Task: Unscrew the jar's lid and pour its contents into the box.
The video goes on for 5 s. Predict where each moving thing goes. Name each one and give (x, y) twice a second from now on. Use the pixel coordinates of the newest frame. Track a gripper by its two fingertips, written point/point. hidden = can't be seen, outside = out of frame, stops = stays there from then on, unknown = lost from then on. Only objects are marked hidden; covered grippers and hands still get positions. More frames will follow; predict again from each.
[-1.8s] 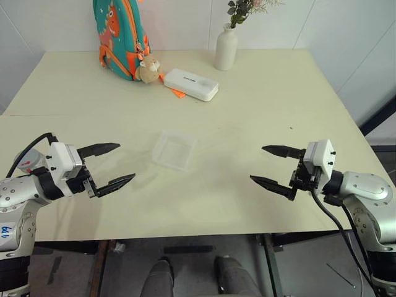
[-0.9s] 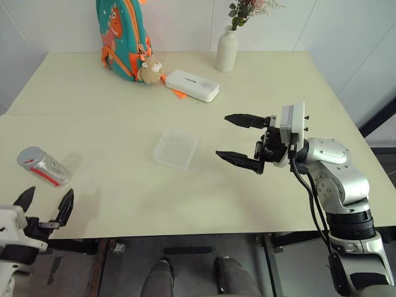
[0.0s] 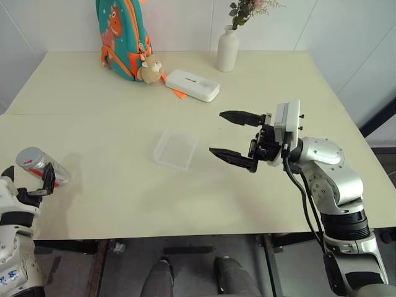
clear jar with red stripe: (46, 169) (44, 170) (44, 166) (102, 155) (173, 150) (177, 149) (183, 151) (191, 155) (191, 149) (180, 143) (176, 142)
grey jar lid with red mark: (30, 158) (28, 159) (28, 155) (93, 140) (169, 132) (175, 131) (182, 133) (190, 137) (189, 131) (177, 124) (173, 123)
left gripper: (14, 165)/(50, 162) (17, 166)/(52, 160) (20, 162)/(54, 154) (91, 146)/(114, 149) (174, 135)/(184, 152) (179, 135)/(189, 151) (186, 136)/(196, 154) (196, 139)/(205, 159) (196, 134)/(203, 155) (185, 129)/(193, 148) (181, 128)/(190, 146)
right gripper: (219, 114)/(209, 148) (223, 114)/(211, 148) (225, 114)/(213, 147) (205, 110)/(192, 141) (174, 111)/(159, 139) (172, 113)/(160, 136) (173, 118)/(167, 140) (176, 123)/(178, 149) (175, 116)/(179, 151) (169, 105)/(168, 144) (161, 100)/(156, 138)

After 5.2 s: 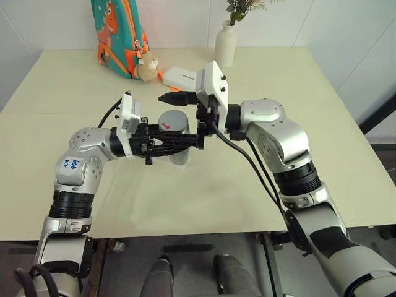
right gripper: (158, 99)/(152, 136) (169, 96)/(163, 132) (178, 93)/(171, 129) (168, 95)/(161, 131) (173, 96)/(166, 131) (197, 83)/(189, 113) (159, 103)/(149, 131) (161, 105)/(151, 131) (169, 104)/(161, 131) (171, 105)/(166, 133) (174, 106)/(170, 134)

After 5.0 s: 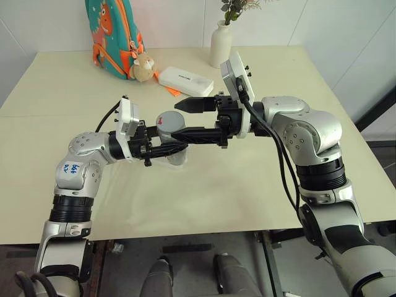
clear jar with red stripe: (174, 142) (174, 142) (174, 141) (173, 140) (164, 135) (152, 129) (150, 124) (134, 118) (139, 116) (139, 97) (148, 96)
grey jar lid with red mark: (171, 123) (170, 123) (170, 123) (169, 121) (210, 141) (260, 166) (269, 167) stops
left gripper: (178, 129)/(188, 145) (178, 129)/(188, 145) (178, 129)/(188, 145) (178, 127)/(187, 144) (167, 123)/(179, 138) (155, 118)/(168, 131) (153, 113)/(166, 126) (137, 108)/(148, 122) (141, 110)/(153, 123) (140, 103)/(153, 92) (150, 102)/(163, 93)
right gripper: (174, 106)/(170, 134) (166, 106)/(161, 132) (162, 107)/(158, 133) (158, 110)/(155, 130) (203, 131)/(197, 146) (260, 158)/(248, 168) (271, 138)/(252, 152) (218, 126)/(207, 153) (228, 135)/(217, 160) (227, 132)/(213, 156) (226, 130)/(212, 152)

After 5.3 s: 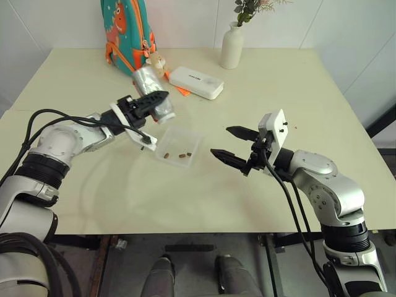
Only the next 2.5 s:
clear jar with red stripe: (153, 95) (108, 104) (82, 121) (72, 129) (74, 129) (75, 130)
left gripper: (156, 101)/(169, 93) (101, 100)/(119, 98) (72, 114)/(93, 115) (59, 134)/(84, 134) (63, 136)/(90, 148) (98, 140)/(116, 167)
right gripper: (226, 129)/(210, 150) (230, 130)/(214, 152) (232, 132)/(216, 155) (231, 132)/(217, 157) (235, 137)/(223, 166) (243, 145)/(235, 176)

